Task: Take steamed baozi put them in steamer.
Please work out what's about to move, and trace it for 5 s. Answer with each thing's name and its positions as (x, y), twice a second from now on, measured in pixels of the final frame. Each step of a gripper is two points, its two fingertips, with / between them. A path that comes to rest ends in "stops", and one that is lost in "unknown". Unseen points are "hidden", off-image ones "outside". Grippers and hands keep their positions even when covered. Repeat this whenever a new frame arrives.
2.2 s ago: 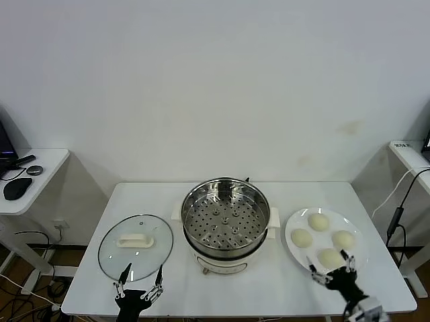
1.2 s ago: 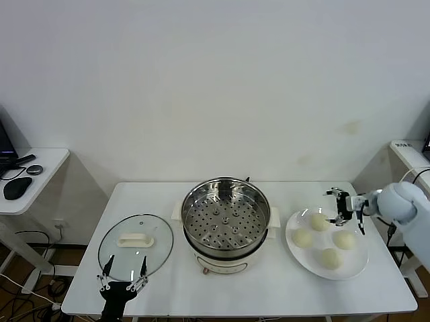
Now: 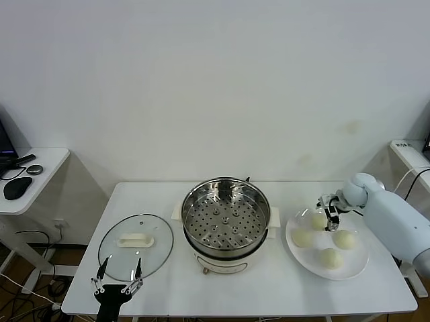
white baozi: (319, 221) (319, 220) (318, 215) (297, 182) (254, 185) (225, 196) stops
robot's left gripper: (104, 243)/(136, 243) (104, 243)/(136, 244) (106, 243)/(138, 244) (105, 238)/(137, 240) (100, 237)/(132, 238) (93, 236)/(127, 237) (91, 237)/(124, 237) stops
robot's right gripper: (316, 201)/(322, 221) (315, 205)/(319, 219) (316, 196)/(320, 209) (285, 161)/(292, 175) (226, 175)/(239, 185) (212, 192)/(228, 196) (217, 191)/(232, 193) (212, 187)/(235, 191) (229, 166)/(251, 181) (293, 182)/(308, 206) (308, 205)/(320, 230)

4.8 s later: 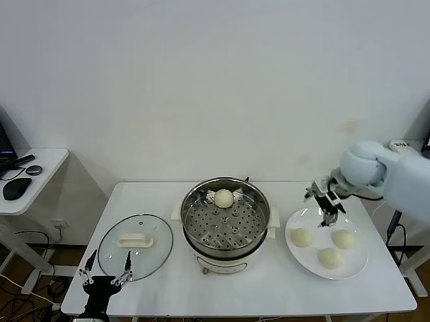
white baozi: (302, 237) (302, 237) (302, 237) (301, 236) (299, 228) (287, 193) (259, 195) (228, 205) (203, 214) stops
robot's left gripper: (93, 234)/(126, 235) (87, 237)/(121, 237) (85, 238)/(119, 239) (85, 239)/(119, 239) (86, 238)/(120, 239) (92, 233)/(125, 234) (90, 228)/(123, 230) (83, 224)/(117, 225) (78, 223)/(113, 224) stops
robot's right gripper: (306, 199)/(319, 224) (307, 214)/(317, 238) (300, 218)/(309, 241) (297, 221)/(303, 239) (301, 217)/(305, 228) (283, 177)/(287, 189) (232, 179)/(235, 193) (208, 196)/(210, 210) (201, 202)/(203, 217) (206, 189)/(210, 214) (265, 184)/(276, 210)

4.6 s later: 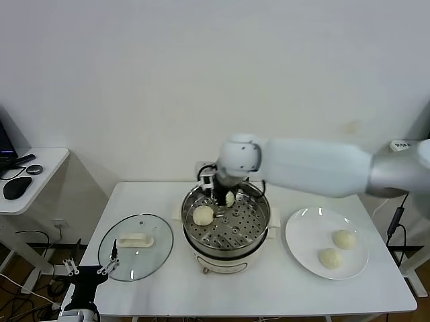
white baozi: (330, 258) (330, 258) (330, 258) (330, 258) (330, 258) (330, 254) (318, 225) (290, 201) (266, 214) (241, 228) (226, 236)
robot's left gripper: (77, 223)/(112, 224) (77, 224)/(112, 224) (77, 226)/(112, 227) (72, 228)/(108, 229) (69, 229)/(105, 229) (69, 229)/(105, 229) (72, 225)/(108, 226) (71, 222)/(107, 223) (64, 223)/(101, 223) (61, 226)/(98, 225) (60, 225)/(98, 224)
robot's right gripper: (213, 185)/(217, 211) (280, 188)/(292, 214) (331, 220)/(345, 247) (334, 233)/(345, 260) (328, 237)/(337, 262) (327, 243)/(332, 257) (321, 213)/(326, 226) (259, 181)/(268, 193) (218, 215)/(233, 221) (217, 230)/(235, 232) (215, 211)/(242, 218)

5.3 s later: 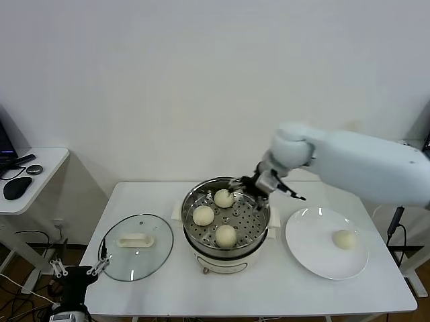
white baozi: (344, 240) (344, 240) (344, 240) (344, 240) (343, 238) (342, 227) (308, 196) (259, 195) (253, 202) (248, 210) (243, 215)
robot's left gripper: (63, 223)/(101, 223) (71, 221)/(107, 222) (72, 222)/(108, 223) (68, 224)/(105, 225) (67, 224)/(104, 225) (66, 223)/(103, 224) (70, 219)/(107, 220) (73, 218)/(108, 218) (68, 217)/(104, 217) (65, 217)/(102, 216) (65, 216)/(101, 215)
robot's right gripper: (229, 190)/(252, 207) (307, 185)/(320, 210) (348, 209)/(358, 235) (346, 216)/(353, 240) (341, 221)/(346, 239) (340, 216)/(343, 229) (305, 177)/(308, 189) (254, 187)/(256, 200) (245, 201)/(247, 213) (244, 202)/(245, 216) (242, 185)/(244, 210)

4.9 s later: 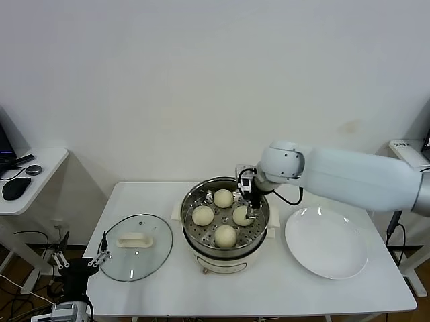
glass lid with white handle: (136, 248) (136, 248) (136, 248) (136, 248) (136, 248) (136, 248) (136, 248) (131, 245) (122, 239) (122, 232) (159, 212)
robot's left gripper: (65, 216)/(101, 215) (63, 215)/(99, 214) (70, 216)/(106, 215) (76, 217)/(111, 219) (88, 220)/(108, 233) (117, 216)/(123, 232) (128, 209)/(132, 225) (133, 205)/(136, 217) (132, 209)/(133, 211) (108, 192)/(110, 194) (129, 163)/(130, 165)
robot's right gripper: (242, 188)/(244, 213) (242, 165)/(238, 192) (255, 132)/(238, 157) (320, 175)/(292, 188) (382, 219)/(347, 221) (403, 231)/(366, 229) (405, 237)/(367, 233) (400, 239)/(363, 236) (394, 239)/(357, 237) (381, 237)/(346, 237) (360, 239)/(327, 241)

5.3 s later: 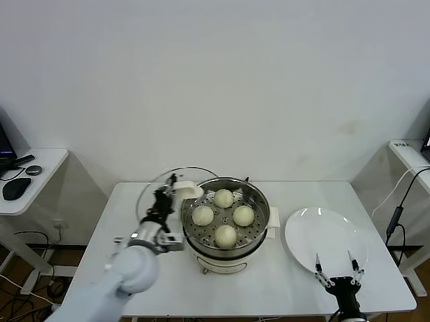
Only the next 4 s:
glass lid with white handle: (181, 201) (208, 204) (220, 209) (226, 212) stops
robot's left gripper: (170, 160)/(171, 162) (207, 163)/(208, 165) (224, 166)/(224, 169) (224, 173)/(224, 175) (220, 171)/(221, 174) (223, 172)/(223, 178) (211, 174)/(223, 192) (157, 206)/(189, 218) (119, 243)/(151, 243)
robot's right gripper: (352, 241)/(320, 243) (347, 241)/(316, 244) (346, 242)/(315, 245) (344, 242)/(313, 245) (344, 243)/(313, 246) (343, 242)/(312, 246) (344, 243)/(313, 247) (340, 244)/(309, 248) (330, 251)/(301, 257)

